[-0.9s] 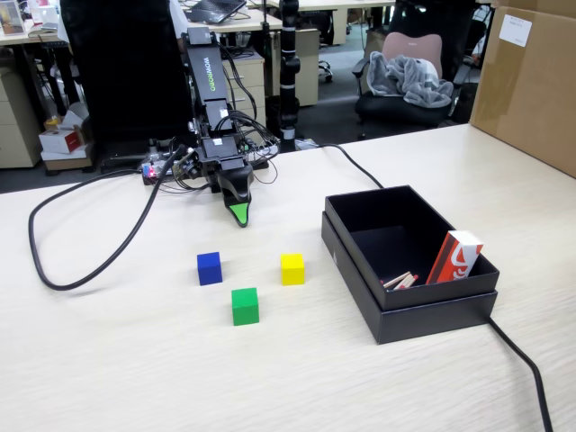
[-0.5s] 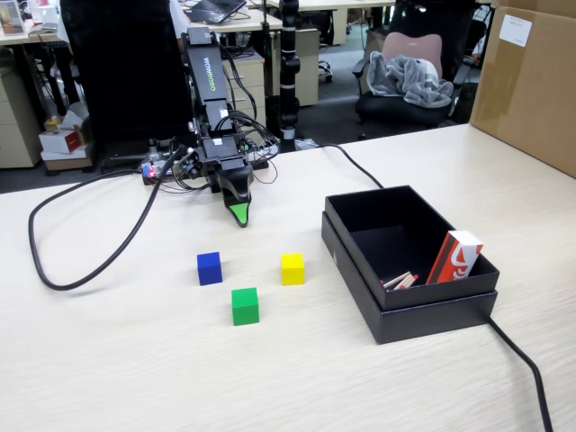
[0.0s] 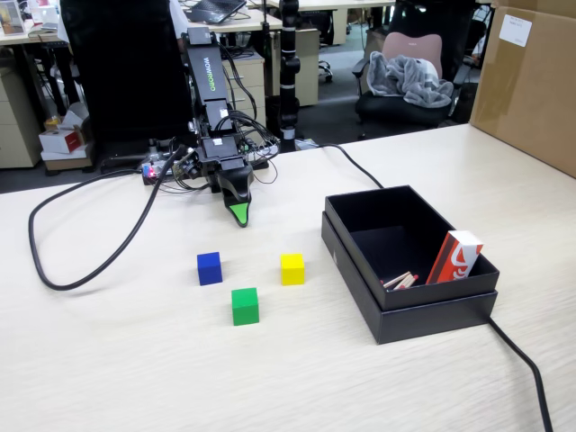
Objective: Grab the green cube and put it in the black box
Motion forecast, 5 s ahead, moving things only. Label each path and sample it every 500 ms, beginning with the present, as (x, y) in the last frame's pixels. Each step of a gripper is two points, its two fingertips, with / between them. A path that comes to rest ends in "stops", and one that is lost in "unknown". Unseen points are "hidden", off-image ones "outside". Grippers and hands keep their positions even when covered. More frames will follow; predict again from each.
green cube: (245, 306) (245, 306) (245, 306) (245, 306) (245, 306) (245, 306) (245, 306) (245, 306) (245, 304) (260, 269) (327, 170)
black robot gripper: (244, 226)/(244, 201) (244, 226)/(244, 201) (244, 226)/(244, 201) (244, 226)/(244, 201) (243, 224)/(243, 202) (241, 212)/(241, 209) (248, 245)/(249, 253) (248, 285)/(249, 302) (243, 298)/(243, 318) (258, 272)/(262, 284) (321, 183)/(338, 182)

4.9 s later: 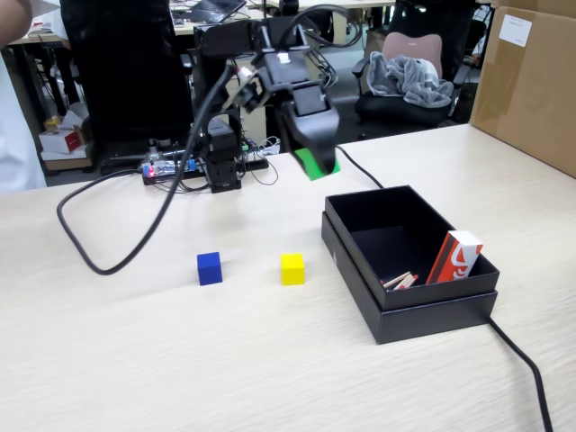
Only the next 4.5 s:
green cube: (318, 161) (364, 208) (368, 234) (371, 250) stops
black robot gripper: (311, 174)/(328, 173) (358, 218)/(376, 218) (360, 237)/(380, 239) (361, 228)/(389, 221) (334, 169)/(361, 137) (264, 152)/(279, 120) (240, 191)/(253, 190) (243, 215)/(252, 204) (244, 219)/(252, 204) (244, 220)/(252, 204)

